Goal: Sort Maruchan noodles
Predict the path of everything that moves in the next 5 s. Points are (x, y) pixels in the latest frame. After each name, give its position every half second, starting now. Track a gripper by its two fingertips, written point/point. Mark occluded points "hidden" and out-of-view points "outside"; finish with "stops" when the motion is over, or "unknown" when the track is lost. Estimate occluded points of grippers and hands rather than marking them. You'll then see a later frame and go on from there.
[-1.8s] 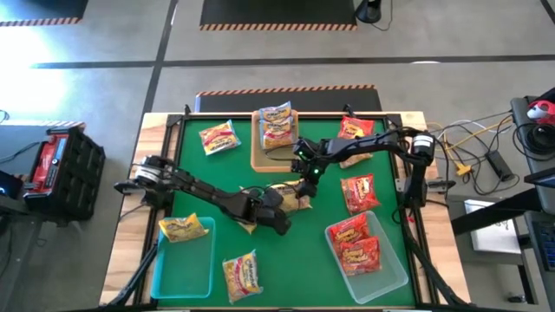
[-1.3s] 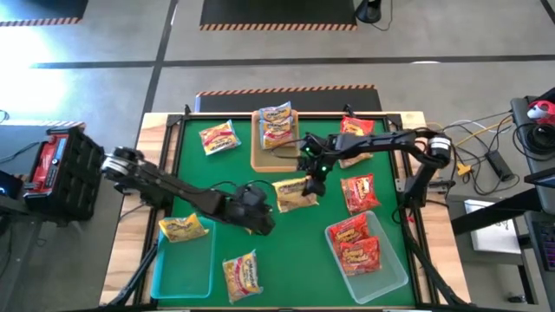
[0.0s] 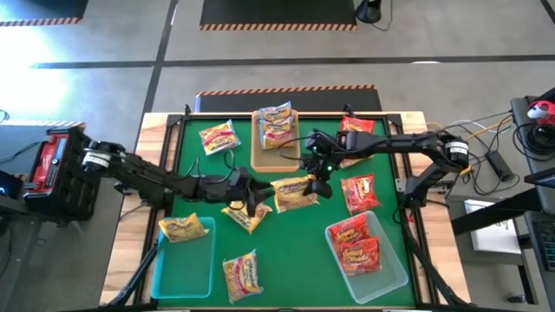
yellow noodle packet: (294, 193) (296, 199) (292, 194) (290, 192) (290, 192) (277, 193) (242, 209) (206, 229) (191, 240) stops
robot's left gripper: (273, 186)/(275, 192) (275, 187)/(278, 196) (278, 185)/(280, 196) (284, 185)/(286, 196) (284, 189)/(285, 192) (277, 192)/(278, 195) (236, 204)/(237, 207) (194, 230)/(194, 232) (183, 239)/(183, 242) (184, 236)/(185, 239) (169, 234)/(174, 240)
robot's right gripper: (304, 193)/(303, 189) (306, 199)/(305, 195) (305, 196)/(304, 191) (300, 191)/(299, 186) (302, 192)/(300, 185) (320, 190)/(317, 181) (331, 186)/(329, 176) (331, 189)/(329, 180) (321, 186)/(320, 177) (319, 181)/(319, 172) (319, 180)/(319, 171)

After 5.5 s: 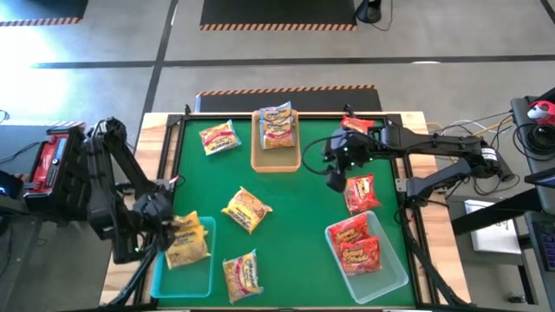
red noodle packet: (360, 193) (360, 193) (358, 194) (344, 191) (323, 187) (319, 188) (314, 192) (307, 194) (300, 200) (296, 207) (297, 208)
robot's left gripper: (175, 220)/(180, 228) (189, 194)/(195, 200) (202, 194)/(207, 200) (209, 194)/(214, 199) (221, 192)/(227, 196) (233, 199)/(239, 203) (239, 199)/(245, 202) (240, 195)/(247, 198) (248, 192)/(255, 196) (265, 207)/(272, 210) (282, 217)/(288, 220)
robot's right gripper: (321, 171)/(324, 162) (350, 178)/(356, 172) (358, 193)/(364, 188) (344, 194)/(350, 189) (325, 188)/(329, 183) (334, 189)/(337, 184) (325, 198)/(327, 192) (321, 187)/(324, 182) (311, 196)/(313, 192) (304, 201)/(306, 197) (306, 207)/(307, 203)

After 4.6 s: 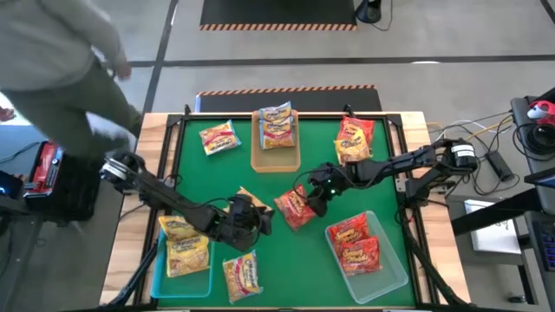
red noodle packet: (296, 207) (297, 208) (297, 208) (296, 207) (295, 207) (295, 207) (296, 209) (300, 210) (307, 211) (323, 216) (349, 241)
robot's left gripper: (267, 208)/(275, 211) (284, 217)/(290, 220) (287, 215)/(291, 216) (284, 215)/(288, 216) (283, 216)/(287, 217) (281, 216)/(285, 218) (282, 217)/(286, 218) (286, 217)/(290, 218) (272, 216)/(275, 217) (272, 219)/(276, 220) (271, 231)/(275, 232)
robot's right gripper: (305, 203)/(306, 199) (306, 207)/(307, 203) (311, 208)/(312, 204) (313, 209)/(316, 203) (304, 206)/(309, 198) (296, 208)/(300, 202) (297, 207)/(300, 203) (301, 210)/(302, 207) (311, 206)/(311, 202) (327, 212)/(325, 208) (360, 255)/(357, 252)

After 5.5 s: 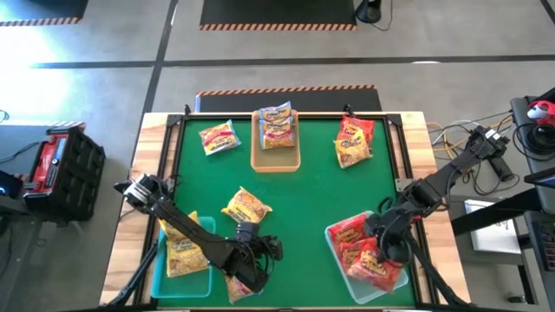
yellow noodle packet: (247, 207) (247, 207) (247, 207) (247, 207) (247, 207) (247, 207) (247, 207) (247, 207) (258, 202) (273, 199) (286, 196)
robot's left gripper: (273, 236)/(276, 237) (275, 233)/(278, 233) (281, 230)/(284, 229) (280, 228)/(284, 227) (279, 225)/(283, 225) (280, 226)/(283, 225) (277, 216)/(280, 215) (253, 205)/(257, 206) (234, 213)/(238, 214) (258, 200)/(261, 203) (273, 190)/(276, 193)
robot's right gripper: (379, 263)/(377, 258) (384, 257)/(380, 252) (376, 252)/(371, 247) (370, 248)/(363, 239) (368, 245)/(358, 233) (365, 244)/(357, 230) (354, 225)/(348, 210) (339, 189)/(338, 175) (321, 181)/(323, 168) (304, 187)/(306, 176) (299, 186)/(303, 177)

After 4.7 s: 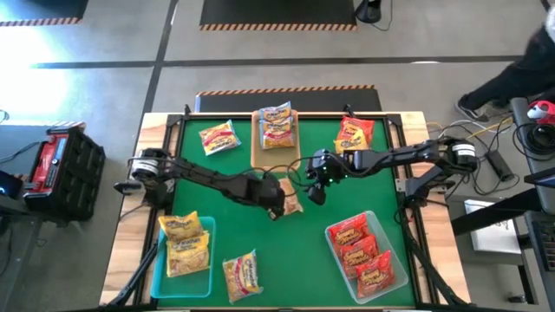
yellow noodle packet: (284, 197) (287, 196) (285, 196) (287, 196) (289, 197) (290, 196) (291, 196) stops
robot's left gripper: (269, 194)/(272, 197) (272, 195)/(276, 197) (264, 207)/(268, 207) (270, 206)/(273, 207) (274, 204)/(280, 205) (274, 196)/(280, 197) (273, 194)/(280, 194) (275, 193)/(281, 192) (285, 194)/(290, 194) stops
robot's right gripper: (303, 189)/(306, 179) (288, 188)/(290, 179) (283, 194)/(286, 187) (297, 192)/(299, 185) (300, 193)/(302, 185) (301, 195)/(303, 187) (303, 196)/(305, 188) (306, 196)/(307, 189) (306, 196)/(307, 189) (306, 196)/(307, 189) (313, 190)/(314, 183)

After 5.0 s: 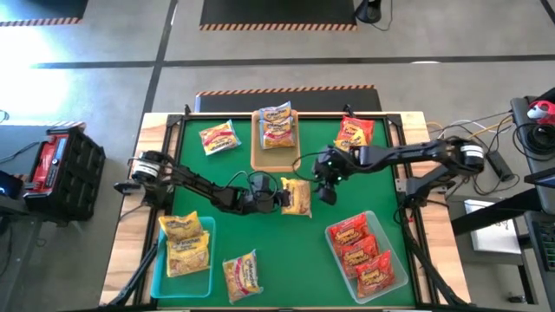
yellow noodle packet: (296, 197) (295, 202) (258, 218) (187, 232) stops
yellow noodle packet: (353, 149) (353, 149) (353, 149) (353, 149) (353, 149) (353, 149) (353, 149) (353, 149) (353, 149) (352, 150) (329, 173)
robot's left gripper: (287, 193)/(289, 193) (288, 194)/(289, 195) (257, 207)/(257, 208) (191, 222)/(192, 223) (183, 220)/(184, 222) (185, 214)/(187, 217) (198, 198)/(203, 203) (217, 173)/(222, 175) (243, 171)/(248, 174) (259, 173)/(264, 176) (266, 170)/(270, 172)
robot's right gripper: (313, 190)/(314, 183) (320, 190)/(321, 183) (324, 193)/(325, 185) (324, 192)/(325, 185) (323, 192)/(325, 185) (323, 191)/(325, 183) (324, 183)/(326, 176) (335, 156)/(341, 151) (349, 154)/(355, 148) (351, 160)/(356, 154) (330, 180)/(333, 174)

